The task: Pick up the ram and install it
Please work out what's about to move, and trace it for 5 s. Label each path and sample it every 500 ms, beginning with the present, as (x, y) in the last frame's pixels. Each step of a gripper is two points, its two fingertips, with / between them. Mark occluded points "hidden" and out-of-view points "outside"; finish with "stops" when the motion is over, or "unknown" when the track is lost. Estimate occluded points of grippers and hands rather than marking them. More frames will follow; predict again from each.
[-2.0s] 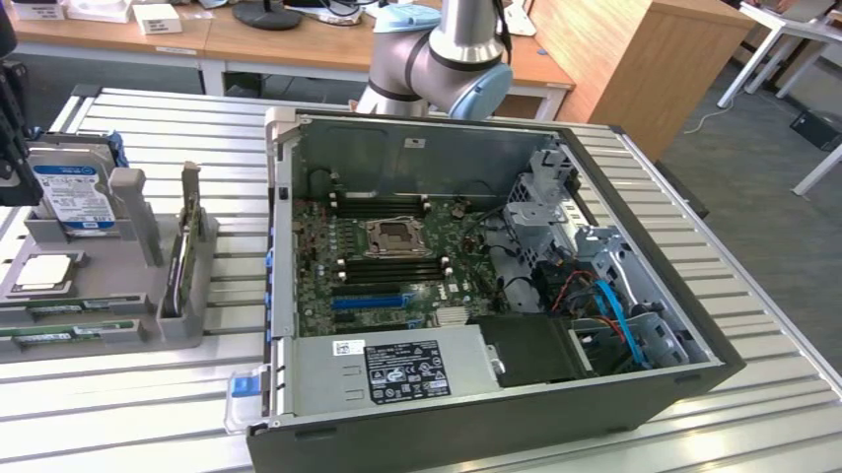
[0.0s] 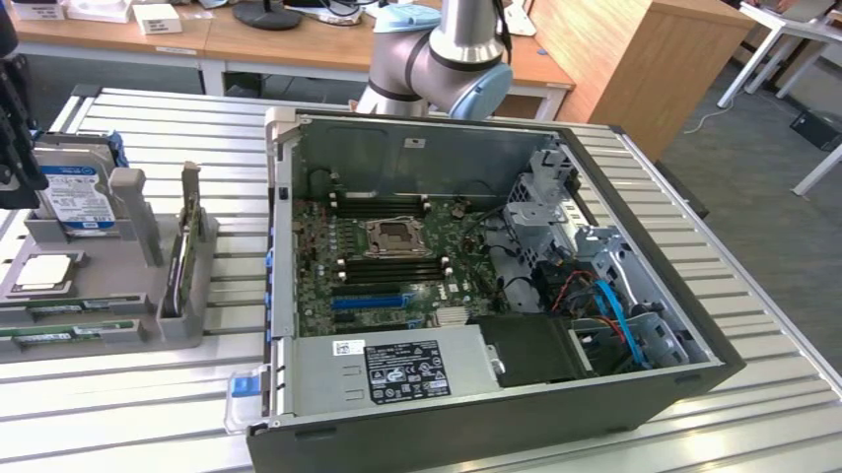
black robot gripper: (22, 202)/(13, 209) (24, 206)/(15, 212) (26, 209)/(17, 215) (28, 212)/(19, 219) (31, 217)/(22, 224) (35, 222)/(25, 229) (36, 227)/(27, 233) (39, 230)/(30, 236) (40, 233)/(31, 240) stops

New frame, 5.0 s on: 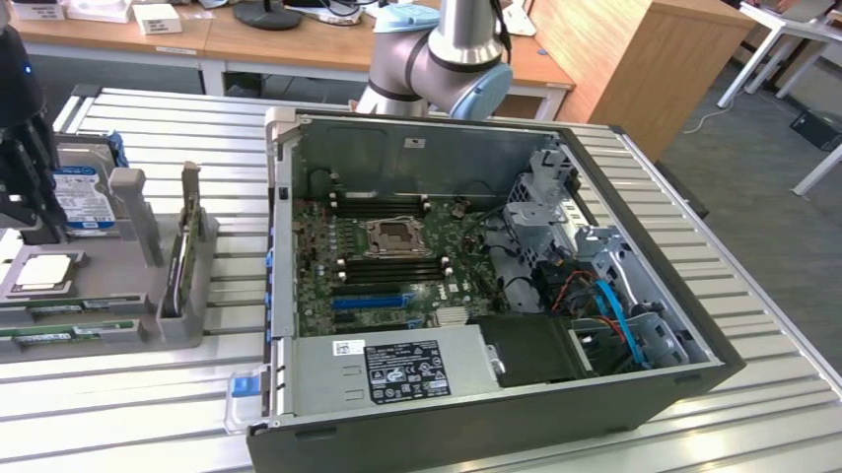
black robot gripper: (43, 239)/(34, 246) (46, 244)/(37, 250) (49, 248)/(40, 255) (51, 252)/(42, 259) (52, 256)/(43, 262) (52, 259)/(43, 265) (53, 262)/(43, 269) (52, 265)/(43, 272) (52, 269)/(43, 275) stops

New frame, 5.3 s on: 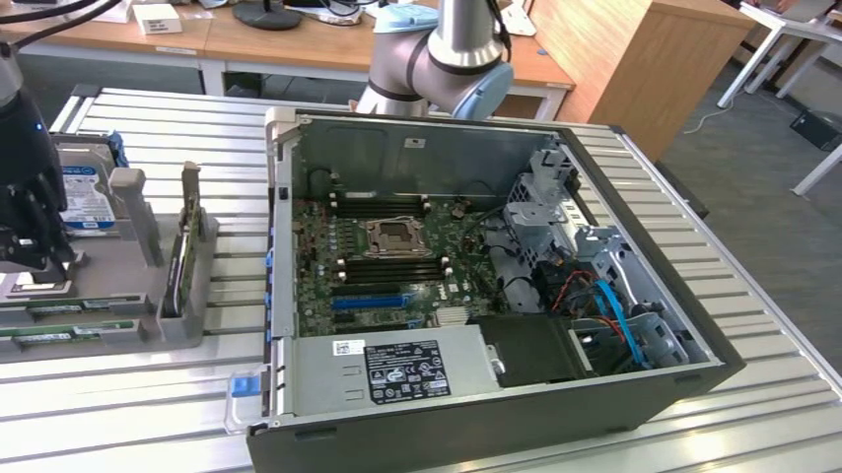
black robot gripper: (51, 277)/(42, 284) (55, 282)/(46, 289) (59, 287)/(49, 294) (61, 291)/(53, 298) (64, 295)/(56, 303) (67, 300)/(59, 307) (70, 304)/(62, 312) (71, 308)/(63, 315) stops

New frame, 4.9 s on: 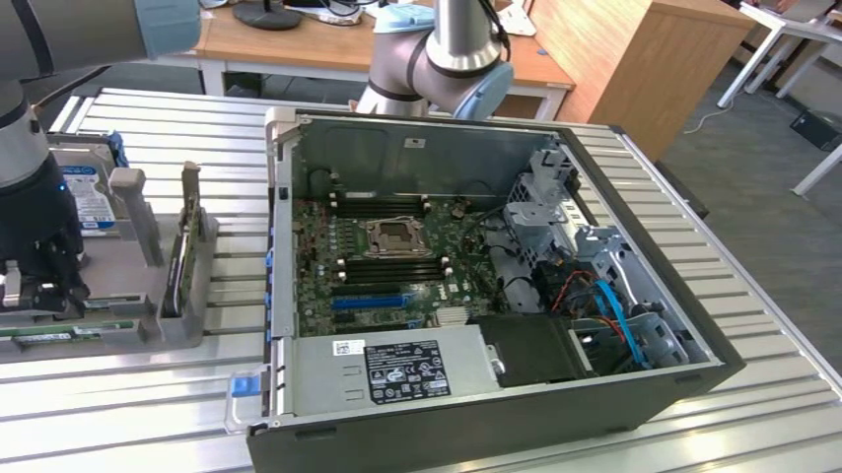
black robot gripper: (71, 313)/(63, 321) (72, 316)/(65, 324) (74, 319)/(67, 327) (75, 322)/(68, 330) (77, 325)/(70, 333) (79, 328)/(72, 336) stops

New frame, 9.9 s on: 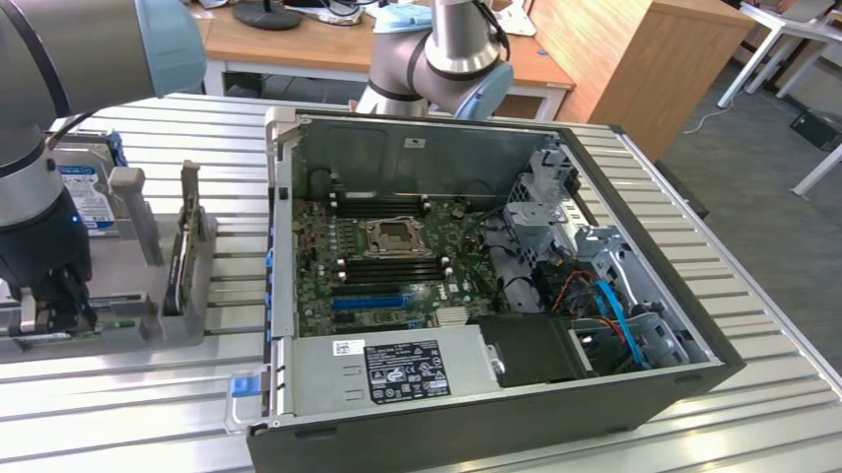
green RAM stick: (68, 332) (67, 330) (64, 326) (61, 322) (57, 315) (52, 307) (47, 299) (41, 290) (35, 281) (29, 271) (23, 261)
black robot gripper: (78, 330)/(75, 332) (76, 326)/(73, 329) (73, 322)/(70, 324) (70, 317)/(67, 319) (66, 309)/(63, 311) (60, 300)/(58, 303) (54, 292)/(52, 295) (49, 284)/(46, 286) (42, 274)/(40, 276) (36, 264)/(34, 266) (30, 254)/(27, 256)

